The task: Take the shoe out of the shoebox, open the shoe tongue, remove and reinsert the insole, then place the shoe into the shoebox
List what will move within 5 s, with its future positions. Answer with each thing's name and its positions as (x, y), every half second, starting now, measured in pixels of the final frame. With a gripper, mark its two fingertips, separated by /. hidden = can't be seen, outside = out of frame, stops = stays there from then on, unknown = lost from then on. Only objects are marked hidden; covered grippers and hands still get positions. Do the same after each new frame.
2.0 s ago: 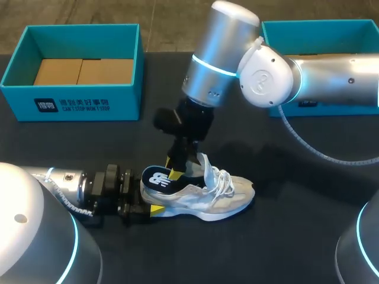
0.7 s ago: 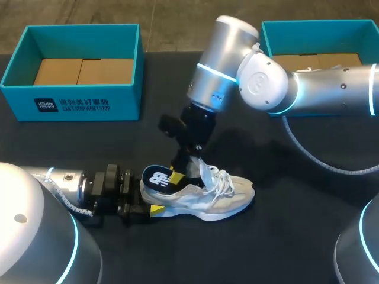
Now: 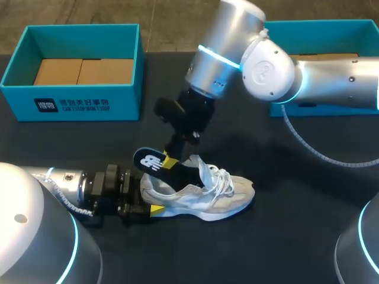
black and blue insole: (183, 177) (181, 172) (178, 158) (176, 139) (174, 112) (179, 93) (196, 90) (220, 82) (244, 75) (265, 77) (282, 95)
robot's right gripper: (166, 168)/(165, 168) (170, 167)/(170, 167) (162, 142)/(162, 142) (172, 124)/(171, 123) (162, 89)/(162, 89) (182, 67)/(182, 67) (189, 60)/(189, 60) (220, 45)/(220, 45) (243, 38)/(243, 38) (275, 55)/(275, 55) (286, 65)/(286, 65)

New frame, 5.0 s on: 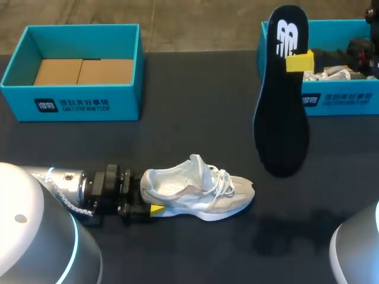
black and blue insole: (282, 95) (293, 102) (293, 105) stops
robot's left gripper: (165, 183)/(164, 207) (165, 183)/(164, 207) (164, 182)/(163, 207) (159, 180)/(156, 207) (143, 179)/(137, 207) (129, 163)/(120, 191) (129, 164)/(120, 193) (136, 165)/(127, 195) (140, 167)/(131, 197) (150, 154)/(143, 185) (169, 148)/(164, 178)
robot's right gripper: (286, 65)/(286, 65) (296, 71)/(296, 71) (298, 76)/(298, 75) stops

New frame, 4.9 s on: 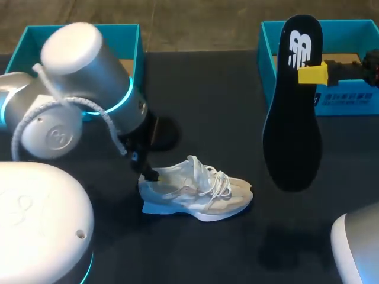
white and beige sneaker: (194, 192) (194, 192) (194, 192) (194, 191) (192, 188) (182, 189) (165, 196) (155, 202) (154, 207) (159, 224) (165, 232)
robot's left gripper: (164, 149)/(158, 179) (180, 151)/(176, 179) (185, 156)/(183, 183) (185, 163)/(184, 176) (186, 166)/(186, 167) (179, 167)/(178, 169) (169, 170)/(167, 172) (160, 181)/(158, 182) (158, 182)/(156, 183) (169, 204)/(167, 204) (175, 212)/(173, 212)

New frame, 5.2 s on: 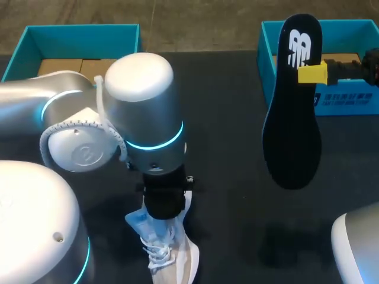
white and beige sneaker: (167, 233) (173, 233) (175, 232) (178, 230) stops
black and blue insole: (293, 105) (293, 105) (293, 105) (293, 105) (293, 105) (293, 105) (293, 105) (293, 105) (290, 104) (287, 104) (271, 96)
robot's left gripper: (177, 213)/(175, 213) (183, 213)/(181, 213) (191, 213)/(189, 213) (197, 213)/(191, 213) (214, 196)/(183, 199) (211, 167)/(180, 177) (190, 155)/(163, 170) (173, 142)/(154, 159) (154, 130)/(150, 149) (155, 112)/(157, 131) (157, 103)/(160, 123)
robot's right gripper: (298, 76)/(298, 76) (298, 76)/(298, 76) (298, 76)/(298, 76) (298, 76)/(298, 76) (298, 76)/(298, 76) (298, 76)/(298, 76) (298, 76)/(298, 76) (298, 76)/(298, 76) (298, 77)/(298, 76) (292, 73)/(292, 73) (267, 59)/(266, 59)

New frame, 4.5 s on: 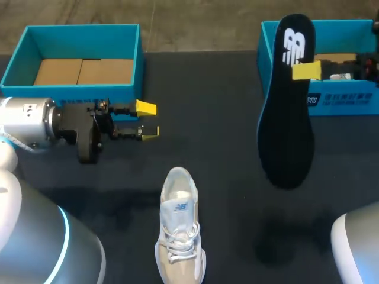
black and blue insole: (287, 104) (271, 96) (254, 87) (241, 86) (231, 91) (225, 93) (222, 93) (220, 93) (217, 95) stops
robot's left gripper: (155, 112)/(157, 131) (157, 103)/(160, 123) (156, 103)/(160, 123) (156, 103)/(160, 123) (154, 98)/(159, 119) (163, 86)/(167, 108) (173, 85)/(177, 106) (194, 74)/(196, 98) (206, 74)/(207, 95) (214, 78)/(214, 89) (218, 80)/(218, 88)
robot's right gripper: (292, 73)/(292, 73) (267, 59)/(266, 59) (260, 46)/(260, 47) (237, 51)/(237, 51) (230, 55)/(230, 56) (218, 62)/(218, 62) (218, 61)/(218, 62) (216, 62)/(216, 63) (212, 65)/(212, 66) stops

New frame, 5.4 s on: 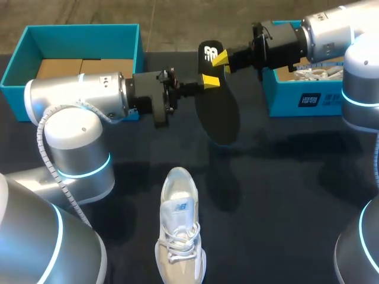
black and blue insole: (217, 95) (198, 103) (179, 111) (172, 103) (165, 96) (158, 89) (157, 85) (163, 86) (165, 92) (169, 99) (174, 101)
robot's left gripper: (219, 83)/(218, 85) (211, 83)/(211, 85) (184, 97)/(184, 99) (163, 98)/(162, 101) (161, 94)/(161, 97) (166, 92)/(165, 94) (164, 97)/(164, 98) (167, 95)/(166, 96) (167, 91)/(166, 91) (172, 95)/(171, 94) (179, 97)/(179, 95)
robot's right gripper: (212, 65)/(213, 66) (213, 58)/(218, 79) (215, 72)/(220, 100) stops

